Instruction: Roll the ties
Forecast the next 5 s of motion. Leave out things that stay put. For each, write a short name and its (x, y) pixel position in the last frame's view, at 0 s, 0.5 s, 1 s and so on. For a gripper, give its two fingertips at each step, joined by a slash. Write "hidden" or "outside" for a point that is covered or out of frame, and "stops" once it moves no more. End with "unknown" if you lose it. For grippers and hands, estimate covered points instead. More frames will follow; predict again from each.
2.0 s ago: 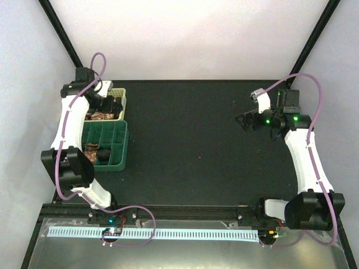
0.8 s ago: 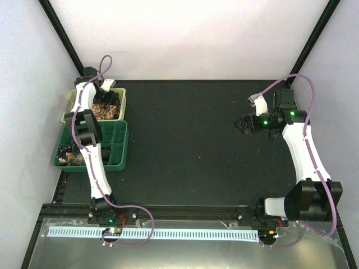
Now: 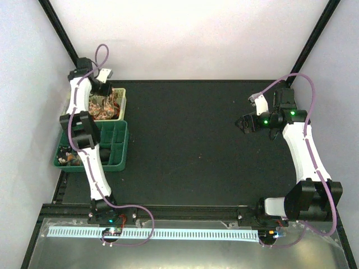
floral patterned tie: (102, 106) (96, 85) (119, 77) (178, 99) (188, 148) (186, 149) (186, 149) (186, 149) (199, 150) (218, 153) (236, 155)
left gripper: (111, 92)/(111, 90) (94, 57)/(94, 55) (109, 47)/(109, 44) (175, 69)/(175, 66) (136, 137)/(145, 120) (151, 136)/(162, 127) (176, 129)/(186, 125) (179, 131)/(186, 128) (175, 134)/(182, 131) (168, 136)/(176, 134) (161, 139)/(171, 136)
right gripper: (234, 123)/(245, 133) (233, 122)/(244, 133) (233, 120)/(245, 133) (236, 120)/(249, 134) (239, 131)/(252, 145) (231, 151)/(240, 158) (225, 152)/(233, 158) (224, 155)/(230, 159) (241, 156)/(246, 160) (268, 156)/(272, 160) (293, 155)/(296, 160)

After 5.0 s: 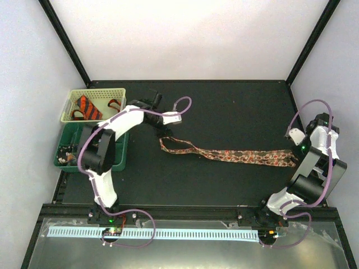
floral patterned tie: (236, 155) (236, 155) (242, 153) (240, 157) (242, 157) (248, 157) (256, 155) stops
left gripper: (162, 139)/(171, 136) (160, 142)/(167, 139) (170, 153)/(171, 149) (165, 163)/(166, 158) (164, 162)/(170, 160) (168, 162)/(172, 158) (171, 162)/(176, 158) (164, 162)/(173, 157) (159, 163)/(170, 158) (165, 164)/(174, 159) (170, 161)/(176, 156)
right gripper: (293, 155)/(296, 160) (294, 155)/(297, 159) (306, 150)/(308, 154) (299, 156)/(302, 160) (305, 153)/(307, 156) (310, 149)/(313, 152) (312, 144)/(318, 149) (284, 140)/(292, 147) (233, 143)/(242, 150) (206, 149)/(212, 154) (189, 152)/(193, 156)

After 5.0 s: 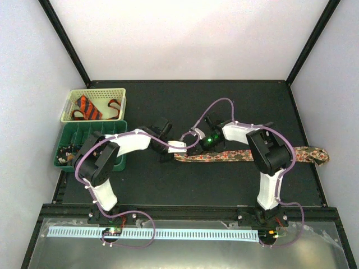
left gripper: (170, 161)/(176, 156) (174, 160)/(180, 155) (179, 158)/(185, 154) (185, 156)/(190, 153) (187, 157)/(192, 153) (185, 158)/(192, 154) (184, 160)/(192, 155) (188, 162)/(194, 157) (189, 161)/(194, 156) (181, 158)/(189, 152) (173, 165)/(183, 157)
right gripper: (187, 152)/(192, 156) (188, 156)/(191, 159) (190, 157)/(194, 160) (196, 156)/(200, 159) (198, 153)/(204, 157) (196, 153)/(202, 157) (195, 154)/(199, 156) (198, 154)/(202, 156) (200, 154)/(204, 156) (198, 154)/(202, 156) (197, 154)/(201, 157)

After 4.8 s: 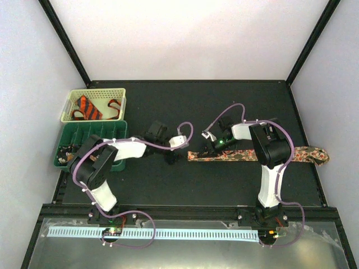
left gripper: (171, 164)/(181, 156) (176, 166)/(187, 158) (180, 164)/(189, 158) (185, 161)/(192, 156) (191, 160)/(197, 155) (193, 159)/(198, 154) stops
right gripper: (197, 154)/(201, 157) (197, 154)/(201, 157) (197, 154)/(201, 157) (198, 154)/(202, 157) (199, 154)/(203, 157) (201, 153)/(205, 156) (202, 155)/(207, 157) (202, 155)/(206, 157) (203, 155)/(207, 157) (207, 154)/(212, 156) (205, 153)/(209, 155)

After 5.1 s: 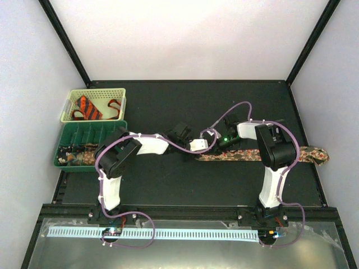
left gripper: (195, 159)/(201, 154) (187, 163)/(196, 156) (189, 164)/(198, 159) (194, 161)/(201, 156) (193, 162)/(201, 156) (188, 165)/(198, 159) (190, 162)/(198, 156) (197, 161)/(204, 155) (200, 160)/(207, 155) stops

